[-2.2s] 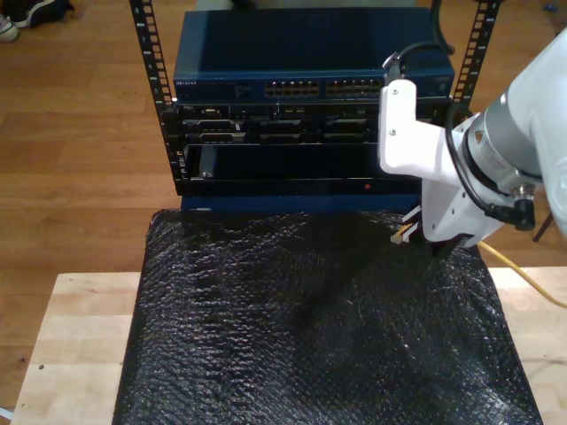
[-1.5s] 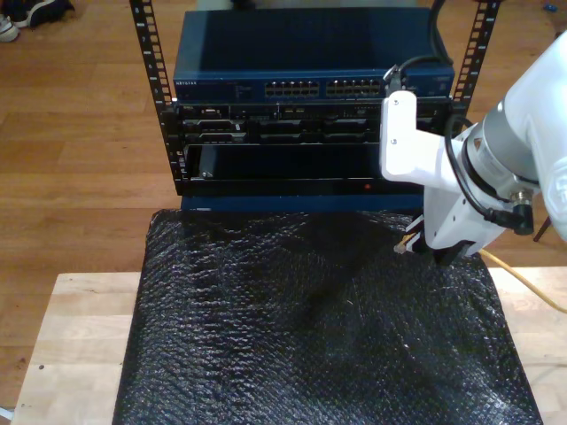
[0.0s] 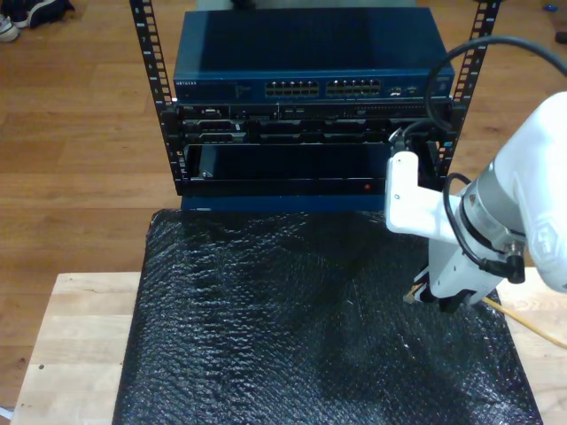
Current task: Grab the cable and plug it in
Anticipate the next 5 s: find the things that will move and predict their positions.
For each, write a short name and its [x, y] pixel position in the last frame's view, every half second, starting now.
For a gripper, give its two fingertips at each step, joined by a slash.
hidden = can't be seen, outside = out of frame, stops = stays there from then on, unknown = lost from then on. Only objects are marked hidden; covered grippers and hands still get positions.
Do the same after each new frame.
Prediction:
yellow ethernet cable: [491, 303] [488, 292] [482, 259] [483, 242] [486, 229] [489, 220] [490, 225] [491, 229] [496, 222] [498, 216] [494, 220]
robot's right gripper: [431, 294]/[431, 286] [426, 279]/[427, 271] [415, 218]/[416, 210] [391, 176]/[392, 168] [402, 158]/[403, 150] [418, 150]/[419, 142] [401, 125]/[402, 117] [392, 126]/[392, 118] [409, 112]/[410, 104] [417, 111]/[419, 104] [402, 131]/[404, 124]

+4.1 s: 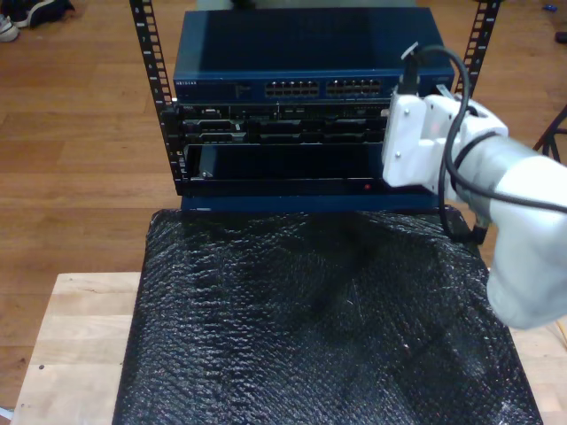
yellow ethernet cable: [498, 219] [498, 215] [493, 222] [490, 222] [490, 226] [488, 229] [488, 230] [490, 230] [487, 235] [483, 241] [480, 243]
robot's right gripper: [409, 117]/[410, 110] [414, 117]/[415, 110] [397, 131]/[399, 125] [391, 108]/[393, 102] [394, 108]/[396, 103] [381, 107]/[382, 101] [396, 101]/[397, 95] [399, 101]/[401, 96] [394, 97]/[395, 92] [378, 103]/[379, 98] [383, 103]/[385, 98]

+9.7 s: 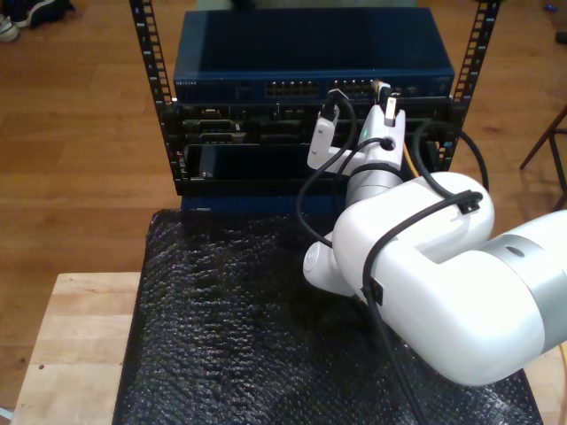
robot's right gripper: [385, 98]/[387, 94] [385, 100]/[386, 95] [384, 101]/[385, 96] [382, 101]/[384, 96] [381, 98]/[382, 93] [380, 98]/[381, 93] [378, 98]/[380, 93] [374, 115]/[380, 95] [383, 122]/[391, 95] [377, 172]/[388, 122] [438, 201]/[440, 147]

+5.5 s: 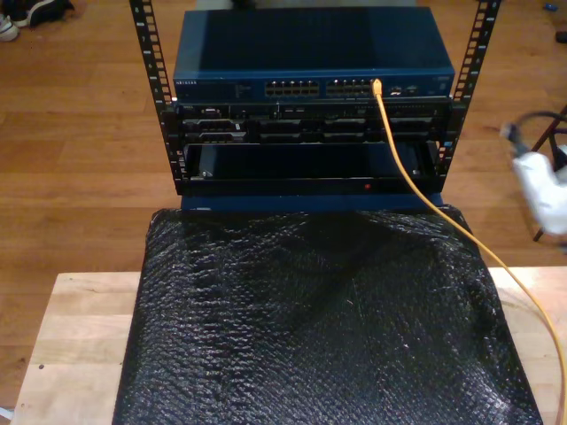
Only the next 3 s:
robot's right gripper: outside/[558, 203] outside outside outside outside outside outside

